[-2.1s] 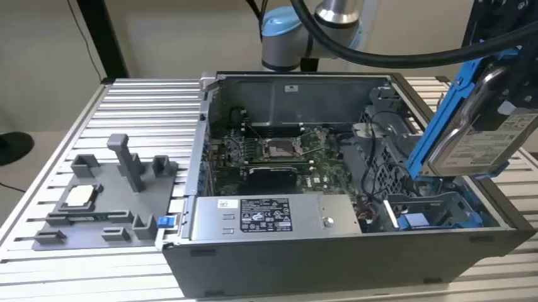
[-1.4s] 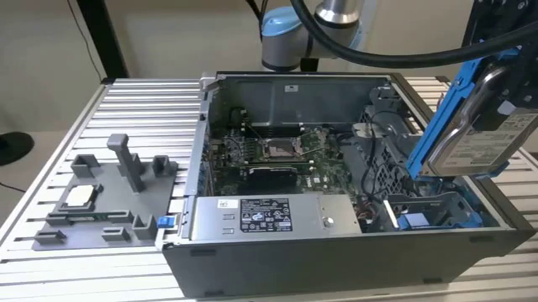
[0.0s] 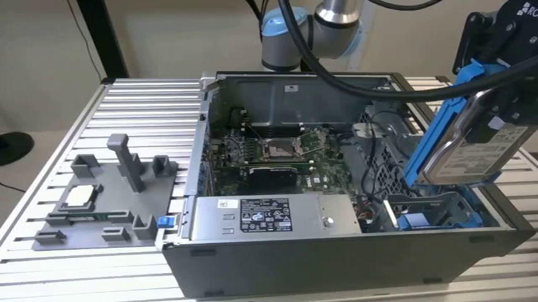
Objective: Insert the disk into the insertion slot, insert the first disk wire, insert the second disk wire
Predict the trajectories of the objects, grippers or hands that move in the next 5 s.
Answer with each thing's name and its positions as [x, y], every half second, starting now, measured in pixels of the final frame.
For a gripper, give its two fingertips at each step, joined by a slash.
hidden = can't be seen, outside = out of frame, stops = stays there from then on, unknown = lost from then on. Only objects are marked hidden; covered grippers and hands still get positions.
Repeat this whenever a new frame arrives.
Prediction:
hard disk in blue caddy: [474, 129] [469, 136] [466, 140] [465, 143] [463, 145] [462, 148] [460, 150] [459, 153] [457, 157] [454, 162] [451, 167]
gripper: [468, 129]/[468, 129] [465, 135]/[465, 135] [462, 140]/[462, 140] [461, 142]/[461, 142] [461, 142]/[461, 142] [460, 143]/[460, 143] [458, 145]/[458, 145] [455, 149]/[455, 149] [453, 154]/[453, 154] [450, 160]/[450, 160] [446, 165]/[446, 165]

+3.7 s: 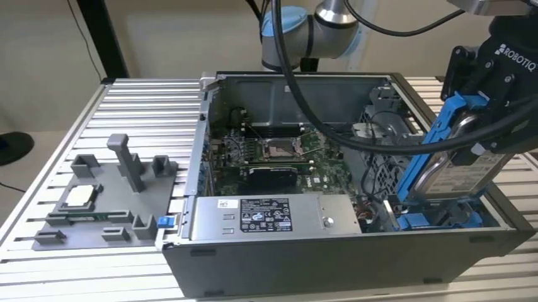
hard disk in blue caddy: [458, 154] [455, 159] [453, 164] [450, 169] [447, 174] [444, 180] [442, 183] [438, 190] [419, 220] [412, 232] [412, 232]
gripper: [454, 151]/[454, 151] [452, 156]/[452, 156] [448, 162]/[448, 162] [445, 167]/[445, 167] [441, 171]/[441, 171] [438, 176]/[438, 176] [434, 180]/[434, 180] [424, 150]/[458, 202] [424, 150]/[458, 202] [426, 149]/[461, 200] [431, 146]/[466, 195]

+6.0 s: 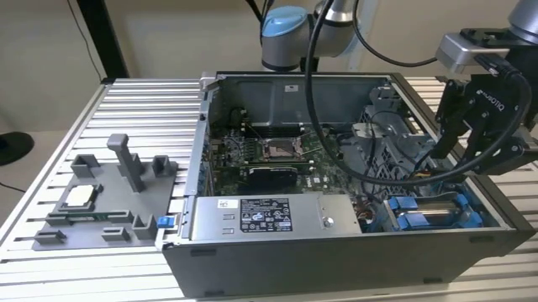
gripper: [435, 140]/[468, 185] [431, 139]/[463, 182] [433, 139]/[464, 182] [433, 140]/[465, 183] [432, 140]/[463, 183] [432, 141]/[463, 183] [432, 142]/[463, 184] [432, 143]/[463, 185] [434, 151]/[455, 180] [440, 169]/[440, 169] [441, 169]/[441, 169]

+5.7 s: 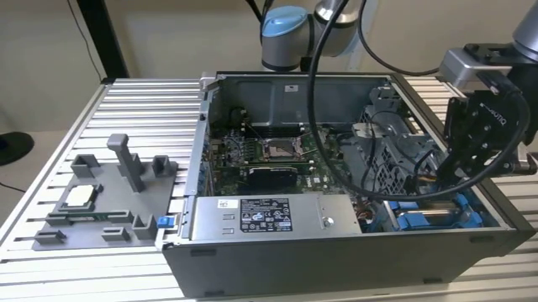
gripper: [446, 176]/[446, 176] [445, 175]/[445, 175] [444, 175]/[444, 175] [444, 177]/[444, 177] [444, 179]/[444, 179] [447, 181]/[447, 181] [451, 188]/[451, 188] [450, 190]/[450, 190] stops

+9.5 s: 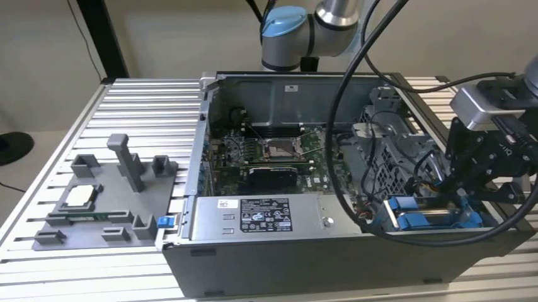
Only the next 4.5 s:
gripper: [447, 191]/[447, 191] [446, 192]/[446, 192] [445, 193]/[445, 193] [443, 196]/[443, 196] [443, 196]/[443, 196] [434, 167]/[465, 218] [439, 160]/[472, 211] [446, 149]/[481, 201] [448, 147]/[483, 199] [447, 144]/[481, 193]

